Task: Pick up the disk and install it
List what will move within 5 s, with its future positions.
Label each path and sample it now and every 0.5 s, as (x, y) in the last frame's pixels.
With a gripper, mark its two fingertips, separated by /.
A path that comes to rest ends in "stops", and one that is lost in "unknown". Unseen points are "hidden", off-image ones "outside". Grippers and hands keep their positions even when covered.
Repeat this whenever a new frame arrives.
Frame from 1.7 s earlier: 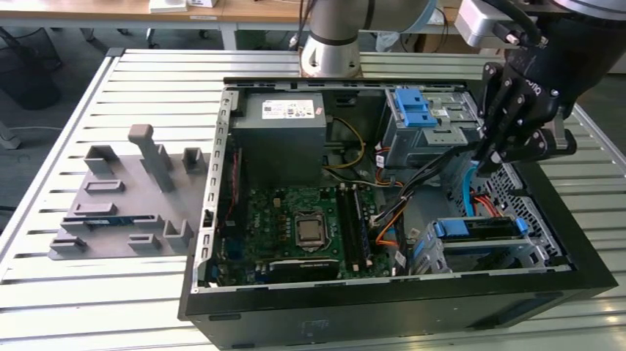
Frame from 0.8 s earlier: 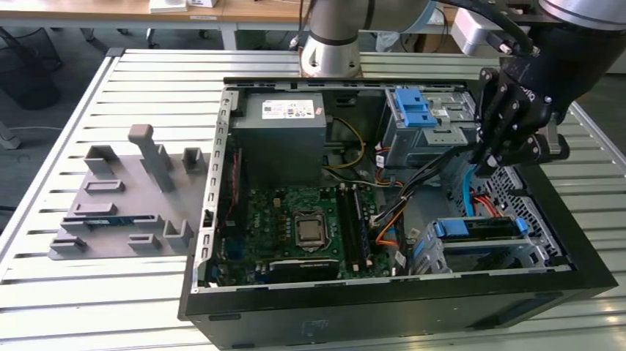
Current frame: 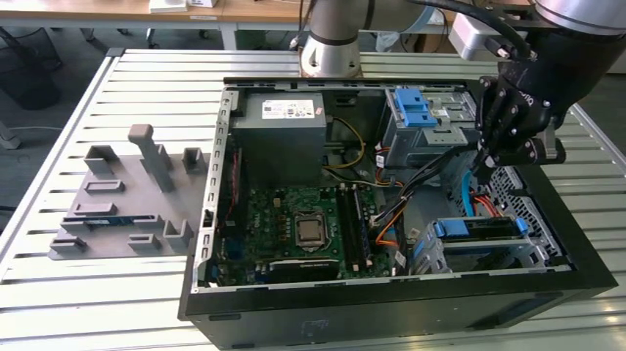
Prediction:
gripper: (476, 170)/(478, 173) (474, 167)/(474, 167) (476, 171)/(477, 172) (480, 178)/(483, 183) (480, 179)/(487, 190) (479, 180)/(486, 193) (478, 181)/(480, 185) (473, 175)/(475, 179) (471, 182)/(473, 186) (472, 193)/(473, 198) (473, 203)/(475, 207)

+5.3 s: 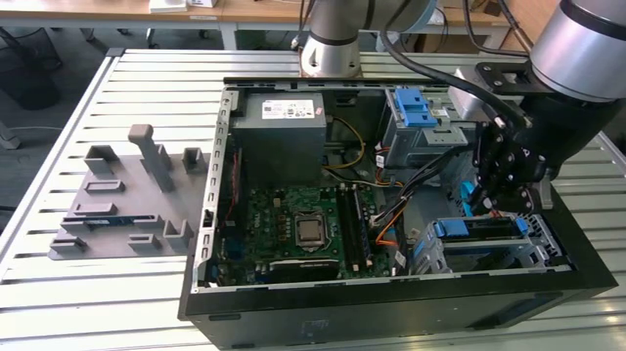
gripper: (474, 204)/(476, 209) (476, 207)/(478, 211) (478, 212)/(480, 216) (476, 207)/(478, 212) (477, 210)/(478, 215) (478, 212)/(480, 217) stops

